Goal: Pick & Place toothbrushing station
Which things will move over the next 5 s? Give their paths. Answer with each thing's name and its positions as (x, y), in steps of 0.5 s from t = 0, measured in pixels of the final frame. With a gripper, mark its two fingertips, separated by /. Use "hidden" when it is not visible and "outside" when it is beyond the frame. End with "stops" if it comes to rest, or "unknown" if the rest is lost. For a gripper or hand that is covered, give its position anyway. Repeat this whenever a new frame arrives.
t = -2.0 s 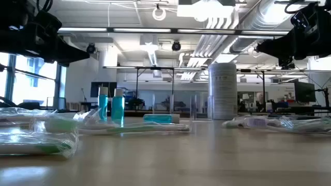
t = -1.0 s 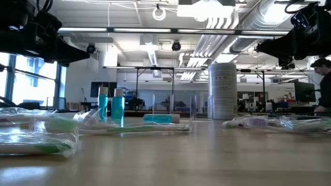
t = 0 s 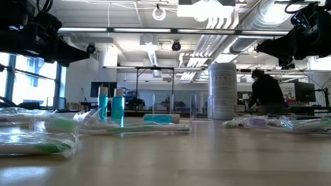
robot's left gripper: (89, 59)/(88, 59) (88, 59)/(88, 59) (88, 59)/(88, 59) (88, 59)/(88, 59) (89, 59)/(88, 59) (89, 57)/(89, 57) (93, 16)/(91, 14) outside (115, 11)/outside (110, 56)/(111, 53) (108, 79)/(109, 80)
robot's right gripper: (257, 49)/(257, 49) (257, 49)/(257, 49) (257, 49)/(257, 49) (257, 49)/(257, 49) (257, 48)/(257, 48) (257, 33)/(257, 33) (262, 15)/(262, 15) (270, 1)/(270, 1) outside/(265, 2) (264, 2)/(258, 10) (263, 4)/(256, 12)

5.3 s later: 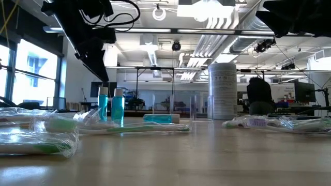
blue mouthwash bottle: (103, 104) (103, 104) (103, 104) (103, 104) (104, 104) (104, 103) (104, 91) (144, 73) (175, 63) (176, 84) (176, 93)
robot's left gripper: (105, 81)/(108, 81) (103, 93)/(106, 95) (102, 99)/(105, 103) (104, 100)/(106, 103) (104, 101)/(105, 102) (104, 101)/(105, 102) (106, 86)/(106, 86) (154, 39)/(157, 37) (175, 61)/(178, 59) (175, 82)/(178, 80) (174, 90)/(177, 89)
robot's right gripper: (263, 5)/(256, 13) (262, 5)/(256, 13) (261, 7)/(255, 15) (260, 8)/(255, 16) (260, 8)/(255, 16) (260, 9)/(255, 16) (258, 13)/(253, 20) (258, 13)/(253, 20) (258, 14)/(253, 21) (257, 18)/(252, 24) (257, 18)/(252, 25)

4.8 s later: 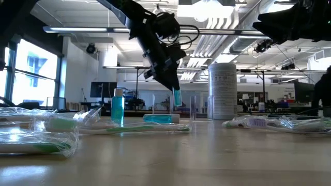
blue mouthwash bottle: (176, 93) (176, 95) (177, 99) (179, 101) (179, 101) (179, 101) (180, 102) stops
robot's left gripper: (173, 90)/(177, 89) (171, 92)/(174, 92) (173, 100)/(176, 99) (176, 101)/(179, 100) (175, 102)/(179, 101) (175, 102)/(178, 101) (175, 102)/(178, 101) (173, 102)/(180, 100) (176, 97)/(182, 95) (174, 78)/(179, 73) (137, 39)/(139, 29)
robot's right gripper: (257, 18)/(252, 25) (257, 18)/(252, 25) (257, 20)/(252, 26) (257, 20)/(252, 27) (257, 20)/(252, 27) (257, 20)/(252, 27) (257, 22)/(252, 28) (257, 22)/(252, 28) (256, 23)/(252, 29) (256, 23)/(252, 29) (256, 27)/(251, 33)

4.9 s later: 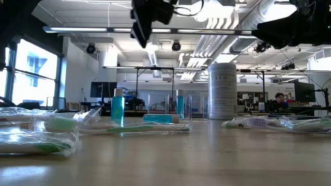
wrapped purple toothbrush: (93, 120) (93, 120) (93, 120) (93, 120) (93, 120) (94, 121) (95, 118) (97, 110) (138, 24) (180, 22) (167, 52)
robot's left gripper: (141, 46)/(144, 38) (105, 44)/(99, 33) (93, 88)/(80, 87) (99, 102)/(85, 101) (97, 113)/(82, 111) (95, 120)/(79, 119) (90, 120)/(88, 120) (91, 106)/(91, 106) (136, 27)/(136, 27) (181, 19)/(181, 19) (163, 51)/(163, 51)
robot's right gripper: (256, 27)/(251, 33) (256, 29)/(251, 35) (256, 29)/(251, 35) (256, 29)/(251, 35) (256, 29)/(251, 35) (256, 29)/(251, 36) (256, 31)/(251, 37) (256, 33)/(251, 41) (255, 40)/(250, 50) (253, 48)/(248, 55) (253, 52)/(248, 59)

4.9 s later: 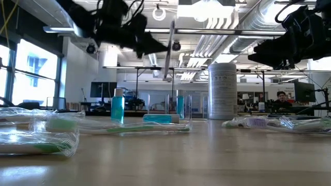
wrapped purple toothbrush: (169, 50) (157, 62) (156, 73) (158, 82) (159, 87) (160, 91) (165, 91) stops
robot's left gripper: (168, 49)/(168, 49) (153, 65)/(153, 65) (156, 72)/(156, 72) (156, 80)/(156, 80) (156, 85)/(156, 84) (154, 89)/(157, 86) (156, 79)/(158, 75) (133, 50)/(133, 44) (88, 66)/(79, 56) (50, 97)/(36, 92) (45, 122)/(29, 122)

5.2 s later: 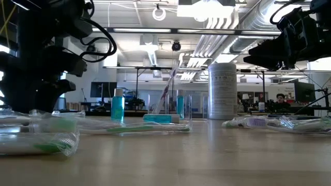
wrapped pink toothbrush: (23, 120) (24, 120) (82, 95) (156, 63) (229, 31) (260, 40) (259, 44) (256, 47) (253, 49) (253, 49) (249, 52)
robot's left gripper: (40, 128)/(24, 129) (37, 128)/(27, 128) (40, 97)/(37, 97) (126, 36)/(123, 39) (204, 15)/(202, 20) (227, 23)/(224, 28) (225, 27)/(223, 32) (222, 31)/(219, 35) (220, 33)/(217, 37) (222, 30)/(219, 34) (224, 28)/(221, 33)
robot's right gripper: (248, 54)/(243, 60) (248, 54)/(243, 60) (248, 54)/(243, 60) (252, 38)/(244, 51) (250, 32)/(242, 47) (237, 32)/(230, 46) (212, 33)/(206, 47) (211, 26)/(203, 40) (217, 18)/(205, 35) stops

